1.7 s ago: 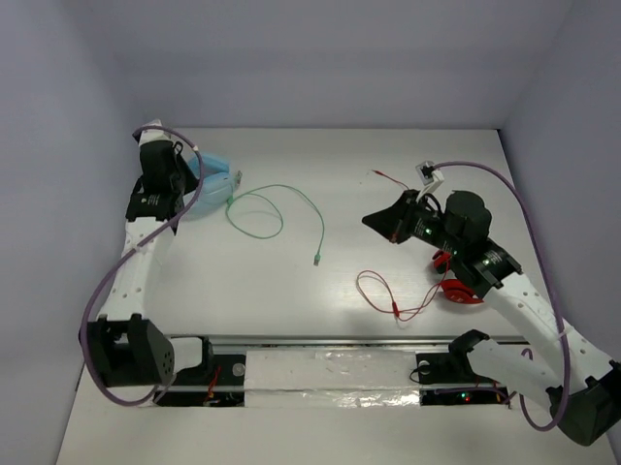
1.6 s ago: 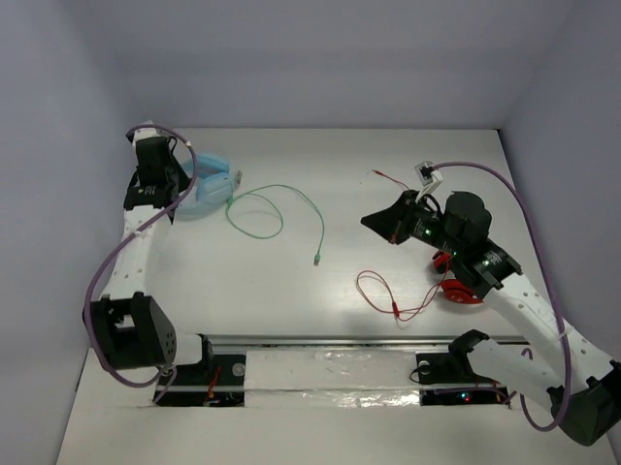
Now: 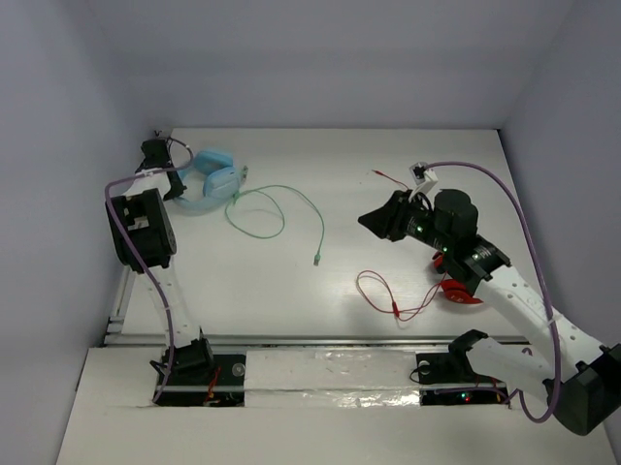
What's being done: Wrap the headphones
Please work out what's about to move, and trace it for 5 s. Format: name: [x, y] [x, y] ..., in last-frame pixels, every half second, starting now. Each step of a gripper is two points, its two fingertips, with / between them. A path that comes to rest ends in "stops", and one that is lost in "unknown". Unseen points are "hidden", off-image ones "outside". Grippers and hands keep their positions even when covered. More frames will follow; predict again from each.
light blue headphones: [209, 180] [252, 153] [283, 114] [288, 89] [289, 77] [285, 68] [277, 133] [276, 170] [278, 174] [294, 213] [310, 232]
green headphone cable: [275, 215] [298, 209] [318, 199] [329, 198] [333, 198] [336, 199] [345, 213] [351, 202] [327, 262] [328, 240] [327, 239]
robot's left gripper: [176, 198]/[178, 197] [219, 166]/[223, 165] [230, 107]/[234, 106] [236, 83]/[240, 83] [238, 71]/[242, 70] [240, 63]/[244, 62] [230, 142]/[234, 140] [223, 172]/[227, 171] [235, 175]/[239, 174] [252, 205]/[256, 205] [279, 214]/[282, 215]
robot's right gripper: [358, 219]/[362, 218] [351, 217]/[352, 217] [335, 180]/[351, 172] [329, 190]/[341, 180] [334, 214]/[339, 210] [335, 221]/[335, 221] [363, 211]/[363, 211] [322, 175]/[322, 175] [304, 216]/[304, 216] [321, 187]/[321, 187] [321, 178]/[321, 178]

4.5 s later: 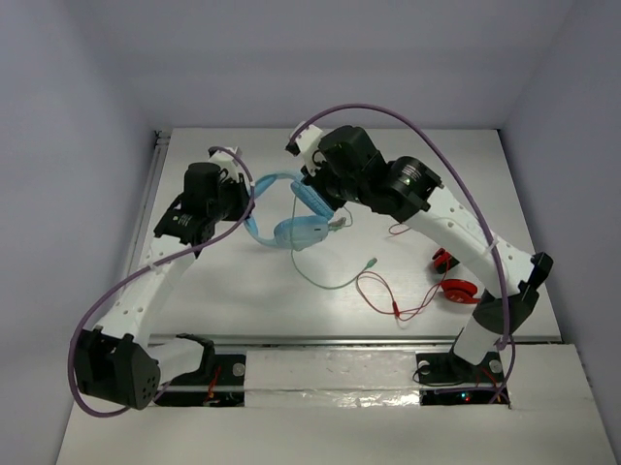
light blue headphones: [293, 211] [309, 231] [315, 230] [319, 223] [323, 202] [322, 195] [333, 217] [337, 228] [337, 239] [337, 236] [336, 226]
robot's left gripper: [250, 203]/[254, 203] [277, 213]/[281, 214] [284, 207]/[287, 208] [293, 201]/[296, 202] [293, 177]/[296, 178] [282, 176]/[286, 176] [306, 194]/[309, 195] [310, 200]/[313, 201] [314, 210]/[317, 212] [313, 209]/[315, 211] [301, 202]/[304, 203]
robot's right gripper: [320, 188]/[320, 188] [320, 181]/[320, 181] [340, 179]/[344, 176] [334, 177]/[345, 171] [353, 180]/[365, 173] [329, 202]/[334, 200] [296, 193]/[302, 188] [287, 195]/[294, 188] [285, 190]/[291, 183] [289, 191]/[289, 191] [344, 174]/[344, 174]

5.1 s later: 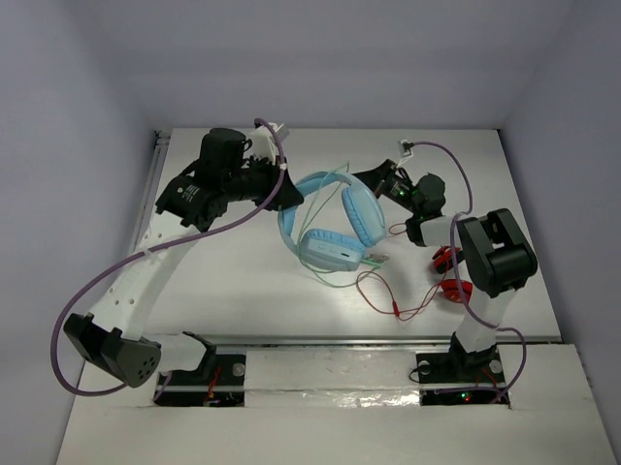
light blue headphones: [335, 224] [336, 196] [331, 172] [328, 154] [328, 140] [341, 159] [342, 160] [343, 160] [344, 160] [335, 138] [316, 118]
green headphone cable: [333, 235] [335, 229] [335, 221] [333, 201] [334, 182] [336, 192] [337, 192] [339, 192] [339, 192] [335, 186] [323, 181]
robot's left gripper: [300, 197]/[303, 199] [296, 172]/[300, 173] [287, 153]/[291, 153] [282, 144]/[286, 144] [283, 128]/[287, 128] [293, 140]/[297, 140] [295, 142]/[299, 142] [298, 142]/[302, 143] [299, 142]/[303, 142] [285, 117]/[290, 117] [263, 115]/[268, 114]
robot's right gripper: [343, 176]/[343, 176] [337, 192]/[337, 192] [323, 209]/[323, 209] [304, 231]/[304, 231] [300, 227]/[300, 227] [318, 193]/[327, 190] [316, 193]/[325, 190] [301, 194]/[307, 193] [291, 197]/[293, 196] [294, 218]/[294, 218] [291, 237]/[291, 237]

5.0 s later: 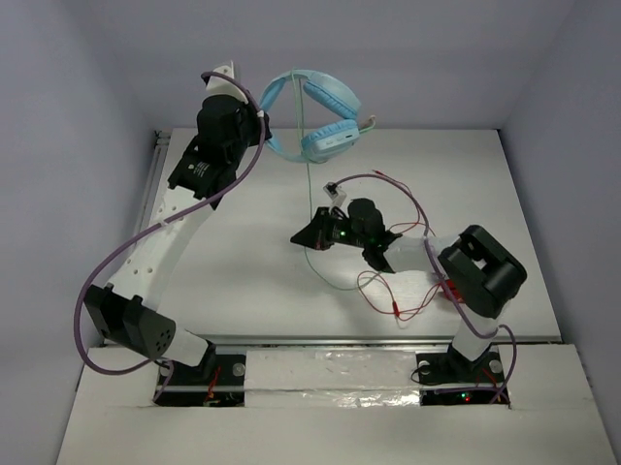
light blue headphones: [314, 116] [294, 139] [293, 153] [302, 201] [304, 244] [315, 249] [325, 238] [324, 243] [328, 245] [326, 254] [325, 241]
green headphone cable: [322, 181] [316, 198] [311, 207] [323, 248] [330, 266] [334, 261] [339, 251] [334, 248] [338, 247] [336, 245] [333, 240]
robot's left gripper: [262, 116]/[267, 115] [241, 144]/[245, 143] [240, 156]/[245, 155] [251, 199]/[255, 199] [264, 222]/[268, 224] [271, 233]/[275, 234] [279, 228]/[283, 229] [277, 229]/[282, 230] [283, 233]/[287, 235] [285, 235]/[289, 237] [283, 216]/[287, 218]
robot's right gripper: [290, 240]/[290, 240] [300, 257]/[300, 257] [296, 280]/[296, 280] [299, 282]/[299, 282] [313, 263]/[313, 263] [327, 239]/[327, 239] [327, 217]/[332, 215] [324, 209]/[327, 208] [339, 199]/[339, 199] [367, 184]/[372, 184] [347, 211]/[349, 211]

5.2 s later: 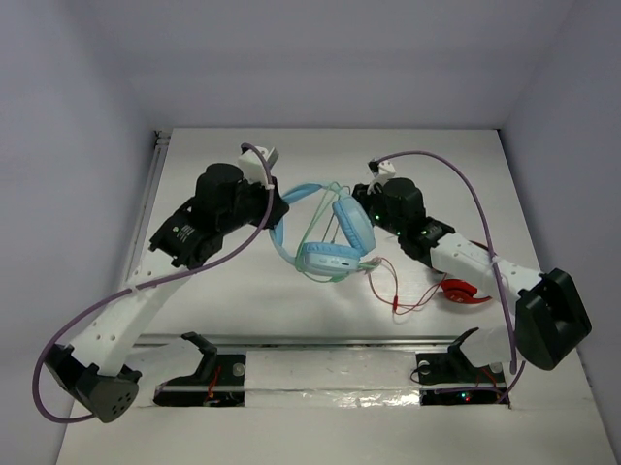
light blue headphones: [324, 232] [331, 207] [336, 192] [337, 171] [330, 162] [320, 177] [317, 189] [321, 198] [325, 214] [327, 229] [334, 238]
green headphone cable: [331, 238] [336, 214] [339, 200] [340, 182] [335, 174] [327, 185] [322, 194] [322, 201] [325, 216] [327, 231] [335, 244]
robot's left gripper: [284, 204]/[288, 206] [287, 180]/[292, 181] [287, 174]/[291, 174] [289, 164]/[293, 163] [284, 159]/[288, 157] [280, 190]/[283, 188] [273, 203]/[277, 201] [283, 213]/[287, 211] [285, 226]/[289, 225] [288, 237]/[292, 236] [298, 241]/[302, 240]
robot's right gripper: [336, 210]/[340, 209] [334, 211]/[338, 210] [335, 218]/[338, 217] [338, 229]/[338, 229] [322, 223]/[322, 223] [314, 222]/[314, 222] [309, 227]/[309, 227] [309, 227]/[308, 231] [307, 234]/[310, 246] [307, 242]/[313, 255] [306, 241]/[316, 254]

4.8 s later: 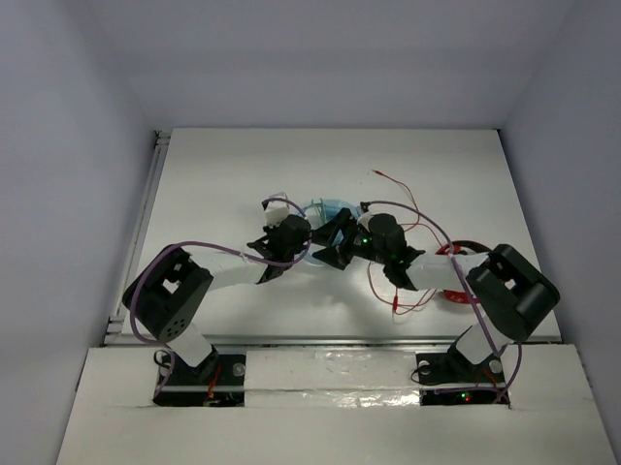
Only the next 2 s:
light blue headphones: [330, 233] [339, 243] [335, 240] stops
green headphone cable: [330, 235] [341, 253] stops
robot's left gripper: [291, 237]/[295, 236] [298, 241]/[302, 240] [281, 234]/[299, 230] [245, 188]/[280, 177] [219, 172]/[257, 161]
robot's right gripper: [303, 237]/[312, 253] [319, 236]/[327, 242] [363, 221]/[363, 221] [410, 176]/[437, 185] [445, 171]/[471, 186]

